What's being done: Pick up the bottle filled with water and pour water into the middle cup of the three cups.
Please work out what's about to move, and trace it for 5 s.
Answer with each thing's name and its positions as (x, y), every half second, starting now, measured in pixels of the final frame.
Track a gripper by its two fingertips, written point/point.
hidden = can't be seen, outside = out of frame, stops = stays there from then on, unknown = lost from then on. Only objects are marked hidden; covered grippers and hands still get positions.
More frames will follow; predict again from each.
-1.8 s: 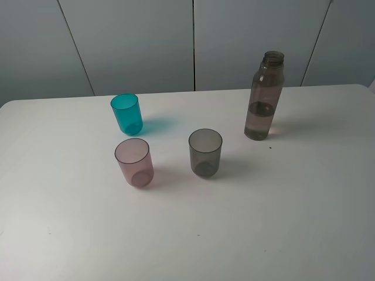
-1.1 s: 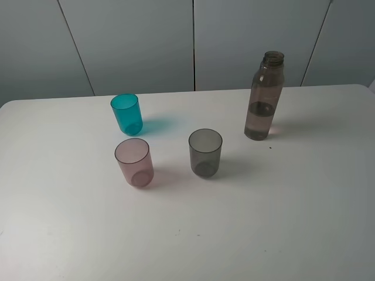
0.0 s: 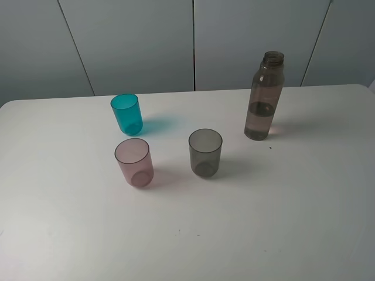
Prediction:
black robot gripper: outside outside outside outside outside (320, 63)/(321, 59) (295, 98)/(297, 94) (280, 125)/(287, 119) (269, 127)/(282, 121) (255, 126)/(273, 121) (248, 119)/(272, 113)

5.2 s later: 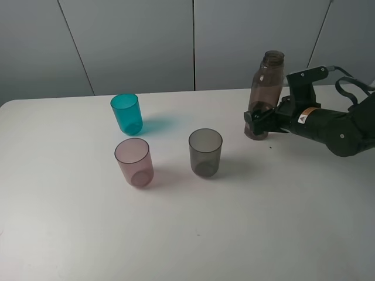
smoky brown translucent bottle: (264, 97) (264, 97) (264, 97) (264, 97) (264, 96) (261, 83) (239, 60) (203, 46) (176, 51) (168, 63) (166, 80)
black robot gripper: (244, 116)/(272, 109) (243, 110)/(273, 104) (239, 109)/(272, 103) (238, 105)/(272, 99) (240, 102)/(269, 97) (239, 92)/(263, 87) (218, 72)/(243, 64) (183, 60)/(208, 48) (158, 69)/(182, 52) (151, 82)/(173, 63) (152, 98)/(173, 79)

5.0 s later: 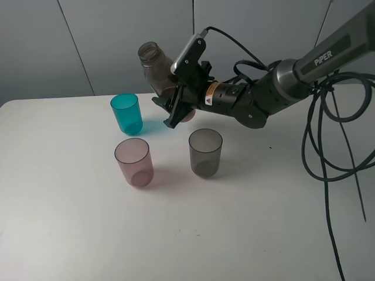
smoky brown translucent bottle: (166, 81) (162, 84) (161, 84) (160, 86) (159, 91) (159, 91) (159, 90) (159, 89) stops
black robot gripper: (152, 100)/(173, 80) (152, 99)/(170, 77) (154, 97)/(166, 73) (157, 99)/(157, 69) (159, 100)/(148, 71) (161, 98)/(148, 71) (162, 97)/(148, 70) (163, 96)/(148, 69) (165, 94)/(148, 68) (166, 93)/(148, 68) (167, 91)/(147, 67)

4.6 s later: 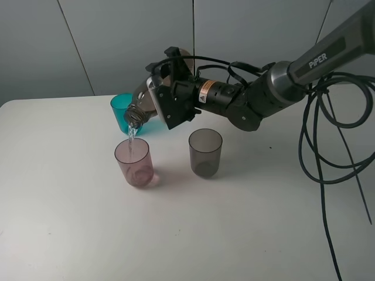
smoky brown translucent bottle: (159, 88) (160, 86) (160, 85) (161, 83) (159, 80) (155, 80) (149, 83) (149, 83) (157, 56) (218, 30) (249, 47)
black robot gripper: (166, 93)/(148, 68) (167, 91)/(147, 67) (167, 89)/(146, 66) (168, 87)/(145, 64) (166, 82)/(142, 62) (162, 79)/(136, 62) (157, 81)/(130, 66) (156, 87)/(138, 66) (147, 74)/(163, 49) (194, 42)/(221, 32) (225, 56)/(251, 49)

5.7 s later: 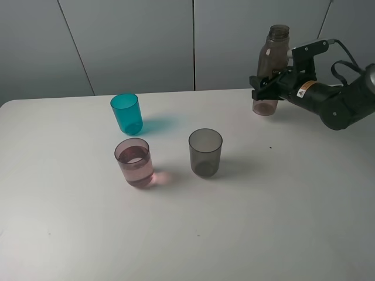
smoky brown translucent bottle: (271, 71) (271, 78) (271, 82) stops
black robot gripper: (250, 80)/(274, 76) (250, 86)/(274, 82) (250, 90)/(274, 85) (250, 92)/(275, 87) (250, 102)/(279, 96) (266, 88)/(297, 82) (302, 43)/(333, 39) outside outside outside outside

